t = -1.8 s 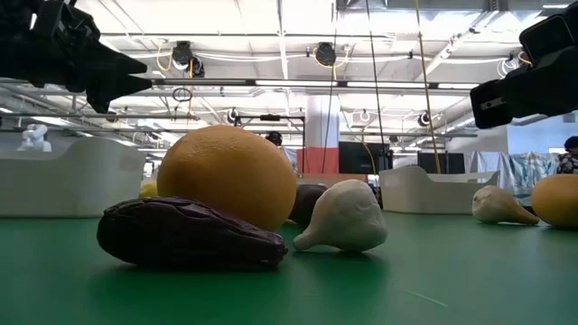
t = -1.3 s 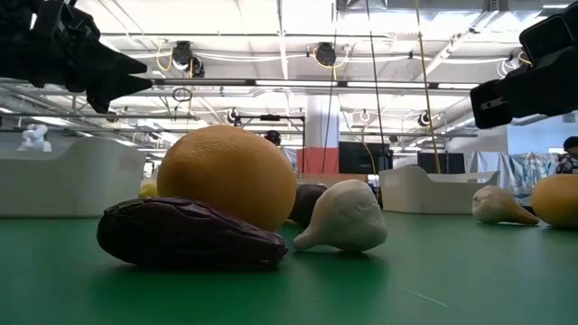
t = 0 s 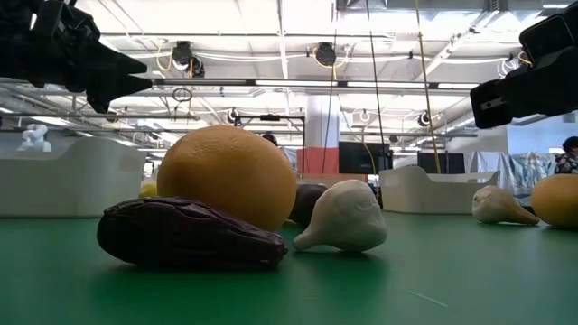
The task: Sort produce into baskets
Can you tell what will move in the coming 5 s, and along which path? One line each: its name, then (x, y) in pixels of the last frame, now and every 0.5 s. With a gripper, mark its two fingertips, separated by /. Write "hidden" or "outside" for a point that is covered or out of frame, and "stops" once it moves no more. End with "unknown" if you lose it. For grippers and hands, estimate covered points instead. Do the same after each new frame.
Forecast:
robot's left gripper: (152, 84)/(146, 70) (152, 84)/(146, 70) (152, 84)/(146, 70) (152, 84)/(146, 69) (152, 84)/(146, 70) (152, 84)/(146, 69) (152, 84)/(146, 69) (153, 68)/(147, 50) (156, 73)/(149, 54) (201, 57)/(193, 40) (266, 80)/(253, 73)
robot's right gripper: (497, 89)/(497, 89) (497, 89)/(497, 89) (497, 89)/(497, 89) (497, 89)/(497, 89) (497, 89)/(497, 89) (497, 89)/(497, 89) (496, 82)/(496, 82) (491, 65)/(491, 65) (455, 72)/(455, 72) (430, 61)/(430, 61) (408, 63)/(408, 63)

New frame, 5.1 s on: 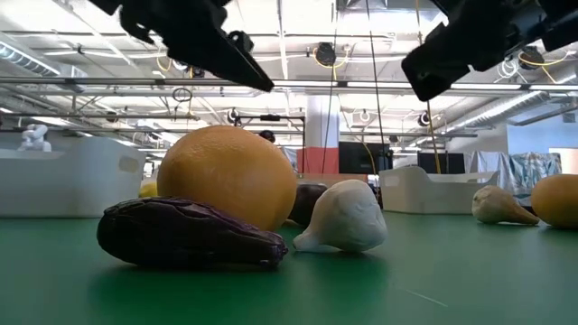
robot's left gripper: (272, 89)/(259, 83) (269, 108)/(259, 106) (270, 143)/(256, 146) (278, 138)/(266, 141) (275, 142)/(264, 145) (272, 152)/(258, 156) (260, 160)/(238, 169) (260, 180)/(238, 188) (255, 188)/(231, 196) (256, 182)/(240, 188) (267, 123)/(262, 124)

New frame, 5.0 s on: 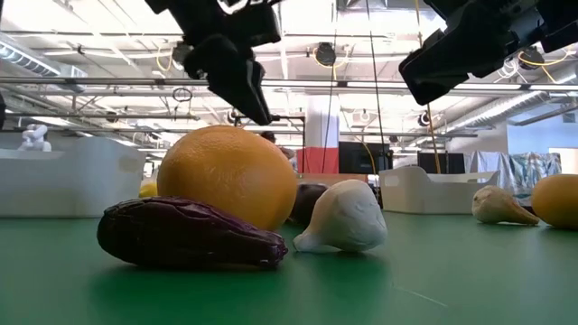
tan potato: hidden hidden hidden hidden hidden hidden hidden hidden (272, 134) (265, 149) hidden
robot's left gripper: (267, 123)/(262, 124) (223, 113)/(217, 110) (198, 69)/(191, 56) (205, 87)/(189, 66) (255, 142)/(231, 145) (266, 177)/(239, 185) (256, 196)/(227, 207) (257, 191)/(236, 201) (273, 135)/(271, 142) (262, 150)/(268, 150) (263, 161)/(274, 164)
robot's right gripper: (405, 74)/(405, 74) (371, 62)/(371, 62) (329, 23)/(329, 24) (289, 50)/(289, 71) (342, 97)/(341, 109) (354, 100)/(352, 107) (344, 118)/(344, 121) (340, 123)/(342, 124) stops

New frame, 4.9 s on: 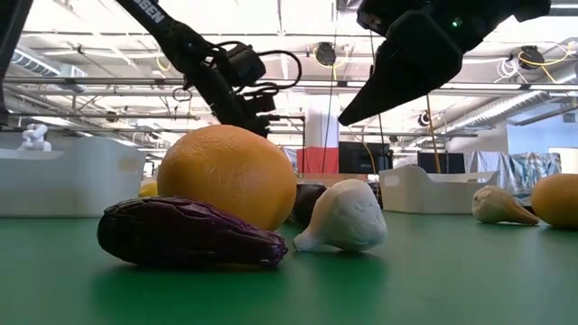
robot's left gripper: (262, 162)/(272, 165) (260, 142)/(266, 134) (216, 121)/(220, 117) (168, 163)/(183, 168) (161, 174)/(174, 180) (159, 183)/(172, 190) (160, 184)/(171, 189) (154, 192)/(165, 198) (155, 192)/(164, 197) (225, 143)/(236, 139) (261, 154)/(272, 149)

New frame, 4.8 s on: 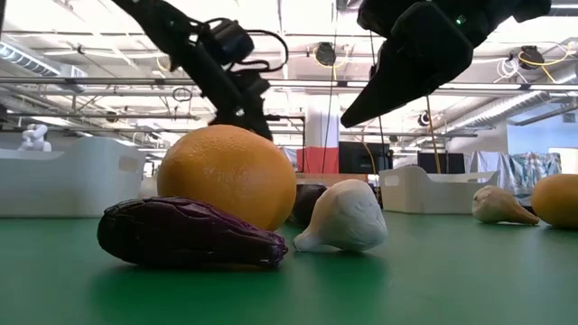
robot's left gripper: (259, 146)/(271, 140) (262, 151)/(275, 145) (247, 118)/(259, 109) (240, 56)/(244, 31) (241, 38)/(237, 6) (241, 34)/(231, 2) stops
robot's right gripper: (343, 124)/(342, 127) (344, 126)/(343, 128) (349, 112)/(346, 122) (462, 96)/(448, 113) outside outside outside outside outside outside outside

